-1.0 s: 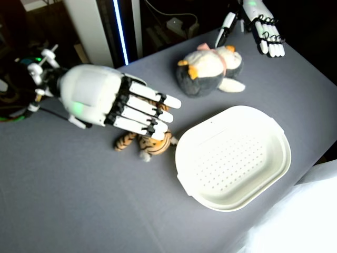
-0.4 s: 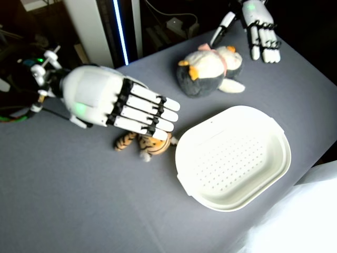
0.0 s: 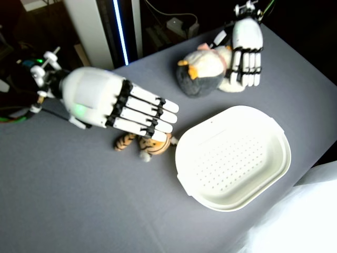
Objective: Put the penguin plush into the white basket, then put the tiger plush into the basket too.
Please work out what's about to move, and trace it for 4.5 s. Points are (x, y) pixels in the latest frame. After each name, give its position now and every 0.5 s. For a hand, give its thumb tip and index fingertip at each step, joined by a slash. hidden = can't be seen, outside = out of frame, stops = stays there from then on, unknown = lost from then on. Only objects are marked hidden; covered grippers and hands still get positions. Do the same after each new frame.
penguin plush: (210, 70) (213, 67) (247, 75) (253, 100) (256, 120) (256, 123) stops
striped tiger plush: (142, 123) (142, 123) (142, 123) (142, 123) (142, 123) (142, 123) (142, 123) (132, 126) (152, 131) (194, 157)
left robot hand: (146, 92)/(177, 109) (144, 93)/(175, 111) (144, 92)/(176, 110) (143, 93)/(174, 110) (142, 89)/(174, 106) (132, 70)/(169, 74) (130, 79)/(163, 80) (130, 97)/(152, 98) (151, 101)/(171, 93) (196, 121)/(215, 114)
right robot hand: (210, 49)/(233, 84) (220, 50)/(233, 73) (252, 53)/(278, 75) (256, 72)/(282, 99) (249, 85)/(292, 102) (228, 68)/(274, 72) (219, 58)/(265, 56) (221, 55)/(269, 51) (223, 53)/(273, 47) (224, 52)/(275, 44)

